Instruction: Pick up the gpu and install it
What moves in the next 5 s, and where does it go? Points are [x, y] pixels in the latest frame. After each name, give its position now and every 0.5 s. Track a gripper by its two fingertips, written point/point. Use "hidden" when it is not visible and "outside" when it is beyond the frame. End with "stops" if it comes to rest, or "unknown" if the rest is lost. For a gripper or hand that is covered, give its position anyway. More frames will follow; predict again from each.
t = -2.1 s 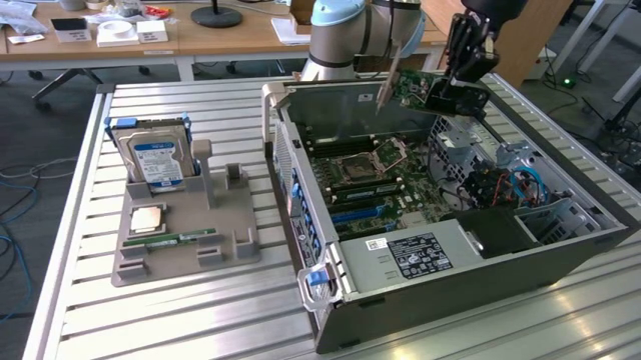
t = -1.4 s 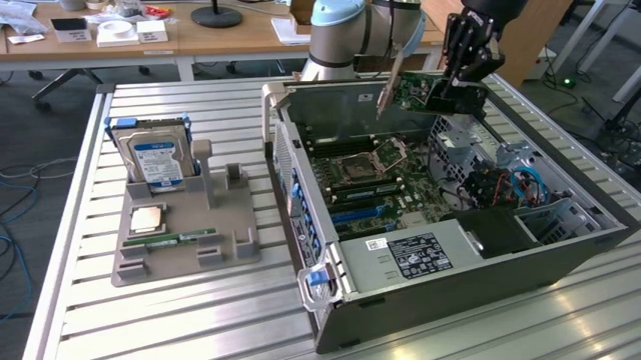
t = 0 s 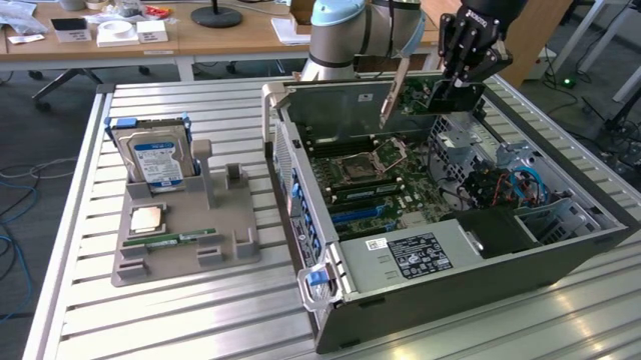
green graphics card with black cooler: [435, 95] [435, 96] [434, 97] [433, 99] [432, 100] [430, 103] [428, 104] stops
gripper: [444, 89]/[449, 95] [443, 89]/[449, 95] [443, 91]/[448, 97] [442, 93]/[447, 99] [441, 94]/[446, 100] [439, 96]/[444, 102] [436, 98]/[442, 104] stops

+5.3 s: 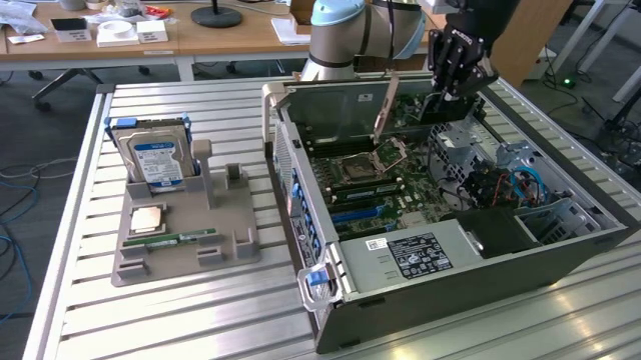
green graphics card with black cooler: [427, 108] [424, 111] [423, 114] [421, 117] [420, 119] [420, 120] [419, 122] stops
gripper: [435, 101]/[440, 107] [433, 104]/[438, 111] [432, 107]/[437, 114] [431, 110]/[436, 116] [429, 114]/[434, 120] [429, 114]/[434, 121] [428, 116]/[433, 122] [428, 117]/[433, 124] stops

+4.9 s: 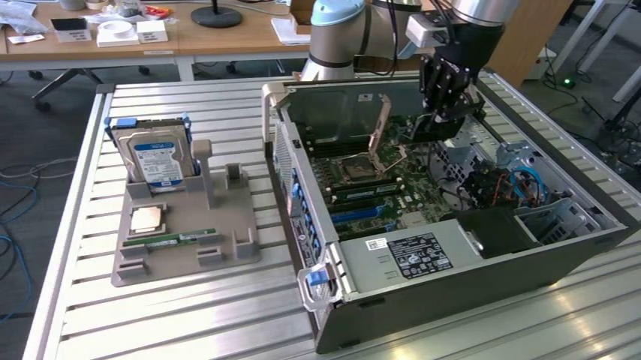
green graphics card with black cooler: [417, 126] [417, 127] [416, 128] [415, 130] [414, 131] [414, 132] [413, 133] [413, 134] stops
gripper: [426, 121]/[431, 127] [426, 121]/[431, 127] [426, 122]/[431, 128] [425, 124]/[429, 130] [423, 126]/[428, 133] [423, 126]/[427, 133] [422, 127]/[426, 133] [423, 128]/[427, 134] [423, 129]/[427, 135] stops

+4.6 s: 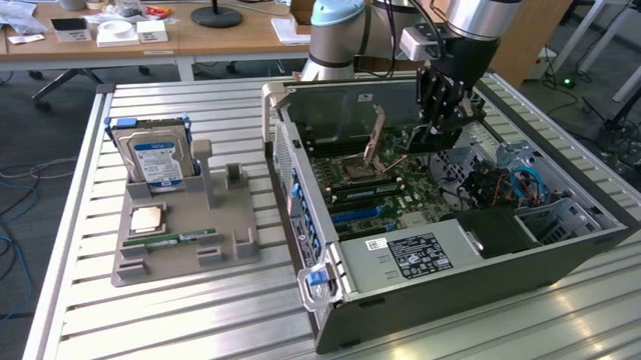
green graphics card with black cooler: [412, 137] [410, 139] [409, 141] [407, 142] [405, 143] [404, 145] [403, 146] [403, 147] stops
gripper: [422, 132]/[427, 138] [421, 134]/[425, 140] [419, 135]/[424, 142] [418, 136]/[423, 143] [416, 137]/[421, 144] [414, 140]/[419, 146] stops

